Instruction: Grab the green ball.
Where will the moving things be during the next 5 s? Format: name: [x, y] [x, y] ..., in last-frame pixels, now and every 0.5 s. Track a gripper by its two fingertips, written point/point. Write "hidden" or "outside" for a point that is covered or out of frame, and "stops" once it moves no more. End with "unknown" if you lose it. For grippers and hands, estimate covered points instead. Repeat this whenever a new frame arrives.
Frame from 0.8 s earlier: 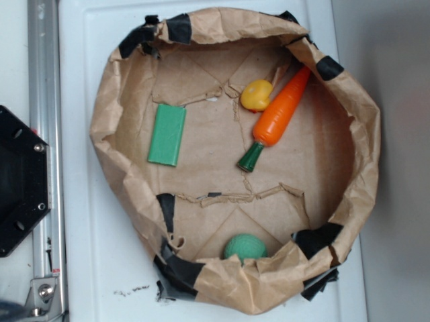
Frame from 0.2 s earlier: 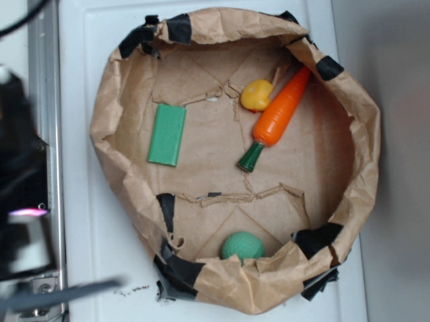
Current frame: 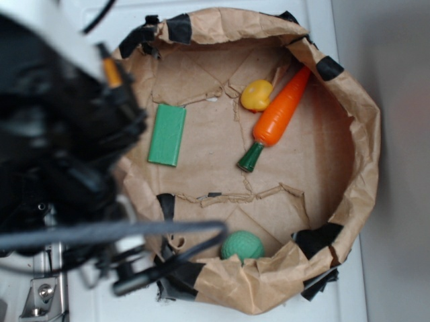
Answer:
green dimpled ball: [242, 250] [242, 250] [244, 256] [249, 262] [231, 260] [222, 262] [222, 263] [223, 263] [224, 262] hidden [218, 270]
robot's right gripper: [87, 138]/[108, 232] [196, 160]/[246, 216] [212, 203]/[261, 245] [228, 255]/[273, 297] [220, 266]/[244, 290] [213, 199]/[224, 216] [201, 167]/[227, 198] [208, 214]/[258, 258] [205, 271]/[252, 316] [187, 297]/outside [202, 284]/[227, 311]

